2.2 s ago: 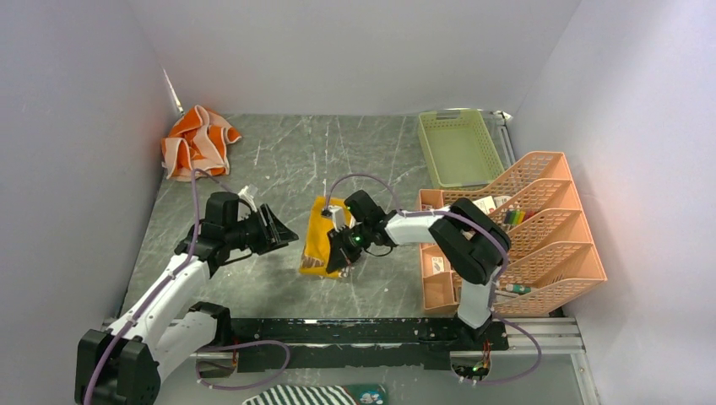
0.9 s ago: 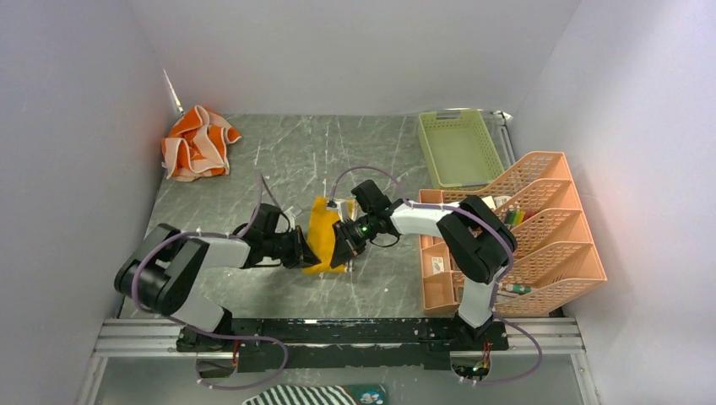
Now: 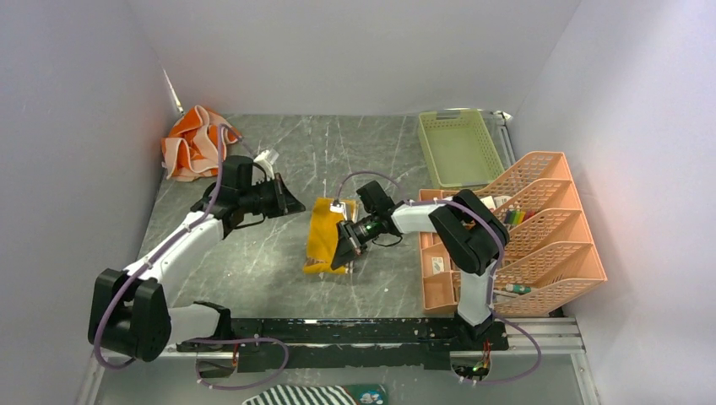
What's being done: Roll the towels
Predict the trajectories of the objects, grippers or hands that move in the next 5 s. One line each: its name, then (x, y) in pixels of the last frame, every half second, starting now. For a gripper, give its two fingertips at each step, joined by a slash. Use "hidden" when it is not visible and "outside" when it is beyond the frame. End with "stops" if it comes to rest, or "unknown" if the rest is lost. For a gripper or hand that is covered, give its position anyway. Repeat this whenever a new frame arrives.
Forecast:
yellow and brown towel: (331, 236) (332, 234) (332, 234) (331, 233) (332, 233) (332, 233) (332, 232) (328, 238) (321, 255) (318, 261) (320, 262)
robot's left gripper: (304, 207)/(304, 207) (323, 256)/(323, 256) (328, 250)/(328, 250) (319, 256)/(319, 256) (323, 252)/(323, 252) (323, 251)/(323, 251) (322, 250)/(322, 250) (306, 228)/(307, 228) (298, 231)/(299, 231) (296, 239)/(297, 239) (304, 275)/(305, 274)
robot's right gripper: (332, 267)/(332, 267) (338, 259)/(339, 259) (338, 258)/(338, 258) (336, 251)/(339, 252) (326, 256)/(333, 238) (336, 276)/(337, 257) (334, 271)/(336, 255) (334, 259)/(335, 257) (323, 285)/(323, 284) (319, 278)/(319, 278) (324, 279)/(324, 278)

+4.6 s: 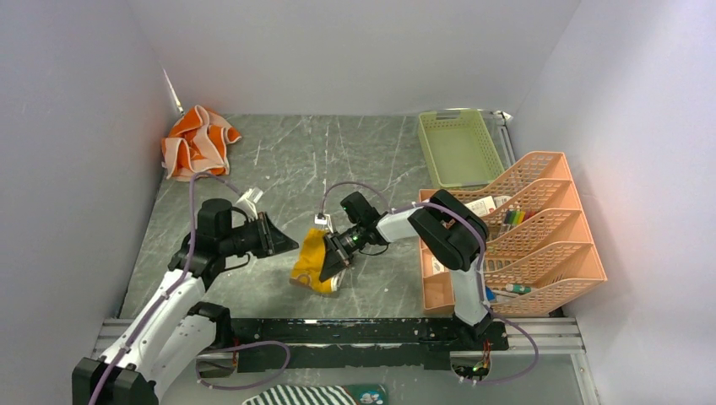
yellow and brown towel: (318, 262) (320, 262) (322, 261) (327, 257) (330, 253) (332, 251) (331, 251) (333, 255) (334, 255) (336, 254) (337, 249)
robot's left gripper: (297, 244)/(297, 244) (308, 280)/(308, 280) (310, 279)/(310, 279) (318, 274)/(318, 274) (320, 272)/(320, 272) (320, 272)/(320, 272) (312, 239)/(312, 239) (304, 234)/(304, 234) (314, 248)/(314, 248) (322, 255)/(322, 255) (326, 242)/(326, 242)
robot's right gripper: (321, 279)/(322, 279) (324, 279)/(324, 278) (325, 277)/(326, 277) (324, 276)/(333, 260) (329, 284)/(332, 261) (327, 291)/(326, 267) (322, 275)/(322, 273) (326, 267)/(327, 266) (328, 266)/(329, 265) (334, 256)/(336, 255) (334, 249)/(347, 219)

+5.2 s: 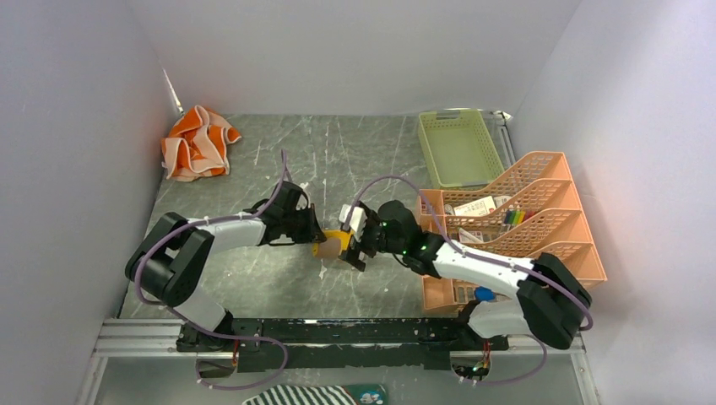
yellow and brown towel: (337, 246) (336, 241) (335, 235) (333, 232) (333, 247) (335, 247) (335, 245) (335, 245) hidden hidden (411, 109)
robot's left gripper: (326, 239)/(326, 239) (325, 233)/(325, 233) (306, 210)/(306, 210) (308, 215)/(308, 215) (323, 233)/(323, 233) (331, 233)/(331, 233) (333, 234)/(333, 234) (335, 234)/(335, 234) (335, 234)/(335, 234) (316, 214)/(316, 214) (261, 180)/(262, 180)
robot's right gripper: (338, 257)/(348, 223) (338, 267)/(342, 235) (332, 246)/(337, 226) (332, 235)/(334, 231) (334, 247)/(336, 246) (340, 246)/(355, 225) (334, 256)/(348, 223) (337, 265)/(343, 231) (336, 255)/(344, 225) (340, 243)/(344, 235) (377, 141)/(384, 138)

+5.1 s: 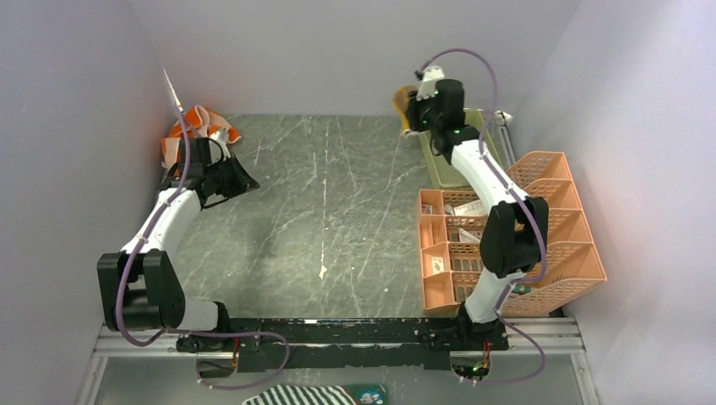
yellow and brown towel: (411, 109) (443, 121) (440, 135) (438, 139) stops
orange Doraemon towel: (198, 144) (198, 144) (198, 144) (202, 140) (261, 153) (322, 200) (324, 200) (325, 200) (318, 198) (290, 174) (256, 129)
robot's left gripper: (257, 185)/(258, 185) (217, 183)/(224, 178) (198, 172)/(207, 165) (212, 162)/(212, 162) (293, 146)/(293, 146) (284, 222)/(304, 217) (280, 236)/(300, 230) (287, 243)/(305, 236) (291, 212)/(291, 212) (262, 203)/(262, 203) (197, 88)/(197, 88)
robot's right gripper: (406, 115)/(413, 113) (446, 129)/(452, 129) (432, 141)/(443, 140) (425, 113)/(452, 108) (405, 99)/(435, 89) (396, 134)/(424, 124) (367, 161)/(393, 147) (367, 172)/(393, 159) (350, 175)/(374, 164) (346, 185)/(347, 185) (327, 96)/(328, 96)

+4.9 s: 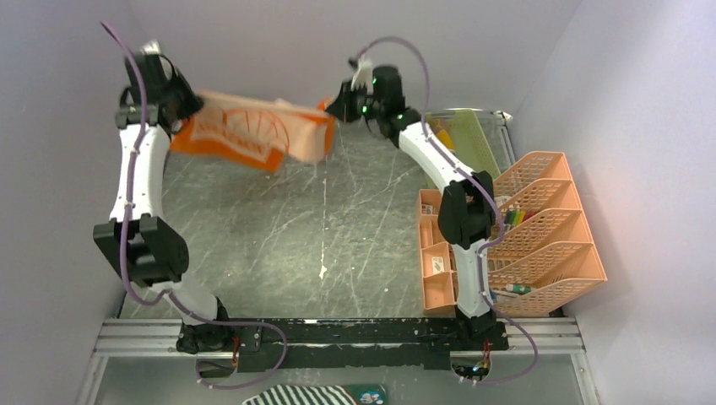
orange Doraemon towel: (255, 130) (262, 123) (265, 179) (265, 180) (264, 183) (286, 209) (288, 210) (288, 210) (288, 210) (286, 209) (280, 210)
robot's left gripper: (201, 104)/(201, 104) (198, 157)/(213, 148) (198, 168)/(223, 154) (216, 183)/(234, 172) (243, 216)/(254, 202) (269, 255)/(282, 239) (199, 190)/(218, 174) (199, 165)/(219, 157) (208, 162)/(228, 159) (218, 157)/(226, 157) (208, 161)/(208, 161)
robot's right gripper: (327, 111)/(328, 111) (345, 160)/(363, 153) (350, 152)/(378, 142) (343, 175)/(362, 166) (364, 187)/(367, 187) (381, 212)/(391, 211) (377, 189)/(393, 183) (373, 203)/(389, 196) (374, 205)/(390, 198) (375, 208)/(391, 201) (378, 209)/(397, 201)

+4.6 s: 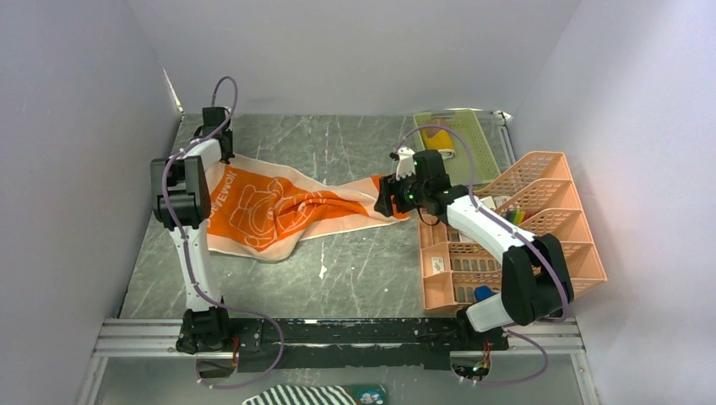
orange Doraemon towel: (285, 209) (278, 210) (276, 210) (276, 210) (276, 205) (273, 172) (270, 140) (268, 145) (268, 222) (292, 221) (291, 202)
robot's left gripper: (222, 156)/(222, 156) (200, 166)/(200, 166) (196, 167)/(196, 167) (197, 166)/(197, 166) (197, 167)/(197, 167) (196, 166)/(196, 166) (157, 107)/(157, 107) (88, 106)/(88, 106) (86, 134)/(86, 134) (162, 168)/(162, 168) (177, 156)/(179, 155)
robot's right gripper: (375, 208)/(391, 201) (381, 209)/(401, 201) (382, 199)/(403, 188) (389, 200)/(406, 189) (388, 202)/(400, 194) (392, 210)/(393, 210) (388, 116)/(390, 115) (411, 101)/(412, 100) (417, 128)/(418, 127) (392, 157)/(393, 157) (382, 140)/(388, 137)

